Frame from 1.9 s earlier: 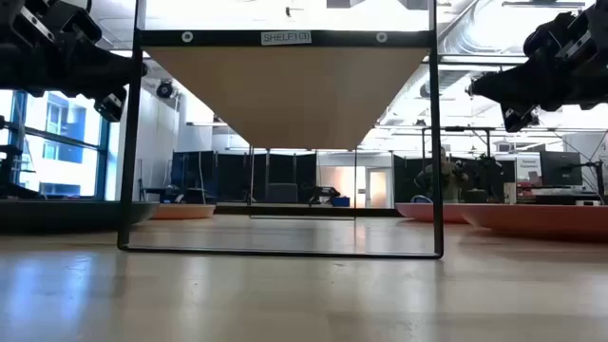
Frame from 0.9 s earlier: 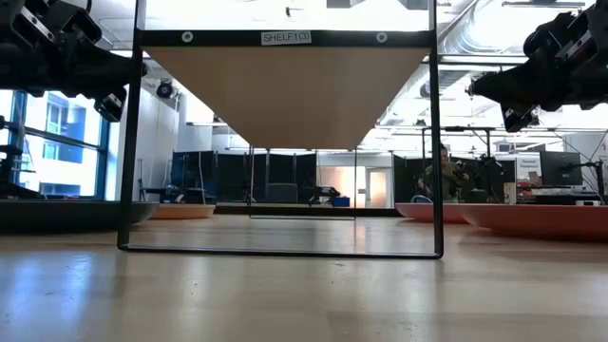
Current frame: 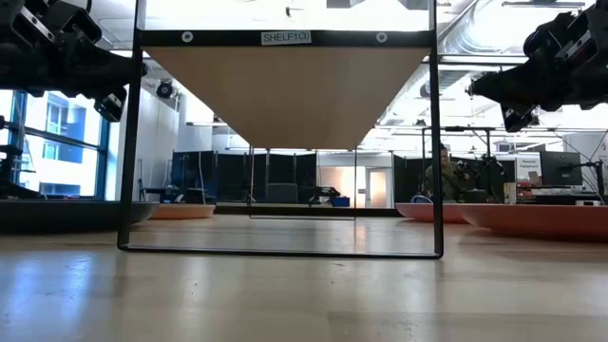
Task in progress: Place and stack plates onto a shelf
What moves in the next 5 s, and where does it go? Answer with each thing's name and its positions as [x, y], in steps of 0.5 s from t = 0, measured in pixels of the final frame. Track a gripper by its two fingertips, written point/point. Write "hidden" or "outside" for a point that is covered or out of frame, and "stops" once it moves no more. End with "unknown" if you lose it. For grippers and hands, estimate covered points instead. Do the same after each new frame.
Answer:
pink plate: [447, 213] [447, 213] [447, 213] [447, 213] [447, 213] [447, 213] [447, 213] [445, 199] [441, 182] [438, 168] hidden
robot's right gripper: [474, 88]/[474, 88] [474, 88]/[474, 88] [474, 88]/[474, 88] [478, 38]/[478, 38] [459, 27]/[461, 31] [490, 164]/[519, 166] [491, 194]/[520, 200] [492, 213]/[509, 218] [501, 211]/[502, 212] [470, 137]/[470, 137] [377, 61]/[377, 61]

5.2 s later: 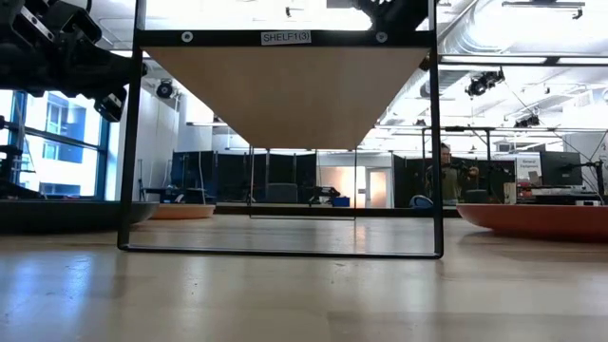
robot's left gripper: [149, 57]/[149, 56] [149, 57]/[149, 56] [149, 56]/[149, 56] [149, 56]/[149, 56] [149, 57]/[149, 56] [149, 57]/[149, 56] [149, 56]/[149, 56] [149, 57]/[149, 57] [153, 58]/[153, 58] [154, 59]/[154, 59] [159, 17]/[159, 16]
robot's right gripper: [359, 76]/[359, 76] [352, 112]/[352, 112] [351, 127]/[351, 127] [352, 127]/[352, 127] [349, 108]/[364, 114] [430, 51]/[443, 60] outside/[413, 21] [422, 23]/[421, 30] [454, 46]/[454, 46] [448, 48]/[448, 48] [447, 47]/[447, 47]

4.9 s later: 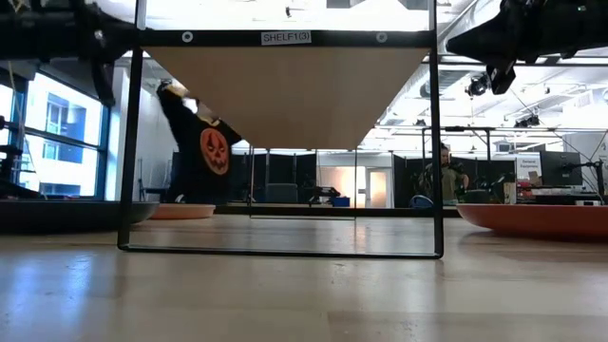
orange plate: [173, 211] [173, 211] [173, 211] [173, 211] [173, 211] [169, 203] [187, 150] [225, 49] [263, 7] [284, 12] [295, 22]
robot's left gripper: [157, 21]/[157, 21] [170, 40]/[181, 29] [136, 112]/[158, 107] [108, 169]/[134, 167] [108, 202]/[135, 196] [116, 203]/[118, 203] [146, 139]/[146, 139] [185, 45]/[185, 45] [230, 11]/[230, 11] [239, 36]/[239, 36] [242, 57]/[244, 55]
robot's right gripper: [447, 45]/[447, 45] [446, 48]/[446, 48] [446, 49]/[446, 49] [446, 51]/[446, 51] [446, 54]/[446, 54] [447, 55]/[447, 55] stops

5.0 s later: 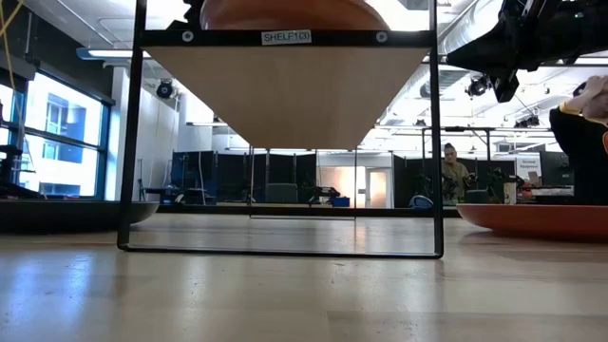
red plate: [549, 220] [549, 220] [549, 220] [549, 220] [549, 220] [549, 220] [549, 220] [549, 220] [549, 220] [523, 218] [524, 142]
robot's left gripper: [242, 57]/[244, 55] [240, 55]/[246, 49] outside [226, 1]/outside outside outside outside outside outside outside outside
robot's right gripper: [447, 59]/[447, 59] [447, 59]/[447, 59] outside outside outside [444, 74]/[454, 83] [535, 175]/[550, 181] [540, 203]/[561, 207] [552, 220]/[566, 221] [556, 217]/[557, 217] [554, 131]/[554, 131]

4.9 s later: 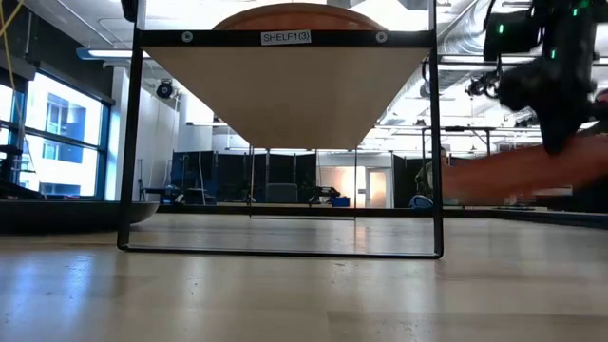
red plate: [526, 171] [514, 25] hidden hidden hidden hidden hidden hidden hidden hidden hidden
robot's right gripper: [553, 152]/[553, 152] [538, 56]/[538, 56] [387, 50]/[387, 50] [340, 90]/[340, 90] [352, 96]/[352, 96] [350, 95]/[351, 96] [342, 86]/[354, 101] [367, 66]/[377, 80] [385, 11]/[387, 37] outside outside

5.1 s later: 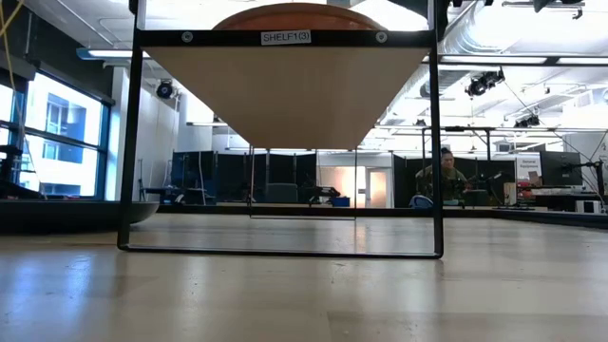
dark green plate: [67, 216] [67, 216] [67, 216] [67, 216] [67, 216] [69, 214] [101, 191] [127, 121] [164, 83] hidden hidden
robot's left gripper: outside [136, 91]/[148, 83] [118, 152]/[126, 148] [120, 183]/[123, 182] [105, 198]/[106, 198] [103, 200]/[103, 200] [104, 166]/[104, 166] [124, 99]/[124, 99] [149, 59]/[149, 59] [190, 47]/[190, 47] [259, 62]/[259, 62]
robot's right gripper: outside outside outside/[387, 4] outside/[387, 12] outside/[387, 12] outside/[387, 12] outside/[387, 12] outside/[388, 20] stops

